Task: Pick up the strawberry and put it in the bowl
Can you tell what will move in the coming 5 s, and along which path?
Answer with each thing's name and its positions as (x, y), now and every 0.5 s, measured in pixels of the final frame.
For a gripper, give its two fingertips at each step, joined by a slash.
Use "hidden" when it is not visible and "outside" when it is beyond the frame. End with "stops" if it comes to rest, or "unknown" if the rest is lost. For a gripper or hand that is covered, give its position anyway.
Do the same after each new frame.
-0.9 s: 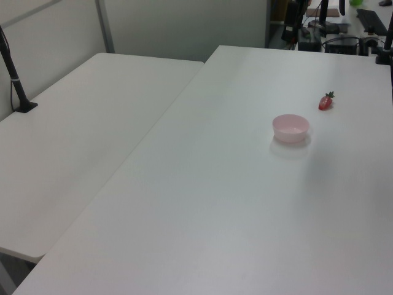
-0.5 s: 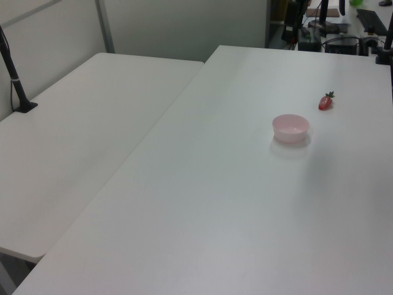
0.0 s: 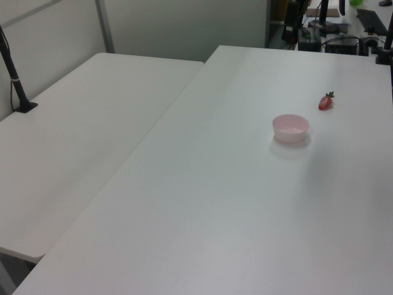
red strawberry: (326, 102) (326, 102) (326, 102) (326, 102) (326, 102) (326, 101) (323, 93) (310, 102) (296, 120) (292, 126) (292, 128)
gripper: (296, 29)/(288, 39) (300, 34)/(296, 46) (319, 57)/(326, 70) (317, 83)/(330, 94) (317, 98)/(331, 107) (323, 101)/(330, 105) (326, 95)/(331, 100) (304, 97)/(309, 102) (294, 123)/(296, 128) (290, 119)/(292, 126) (294, 86)/(295, 96)

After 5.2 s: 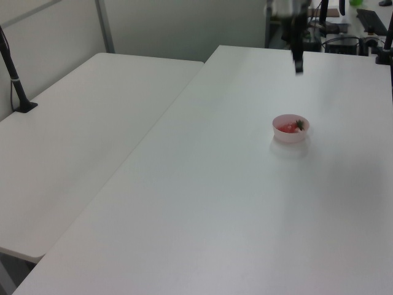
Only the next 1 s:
gripper: (300, 64)/(300, 73) (317, 22)/(309, 29) (304, 19)/(295, 26)

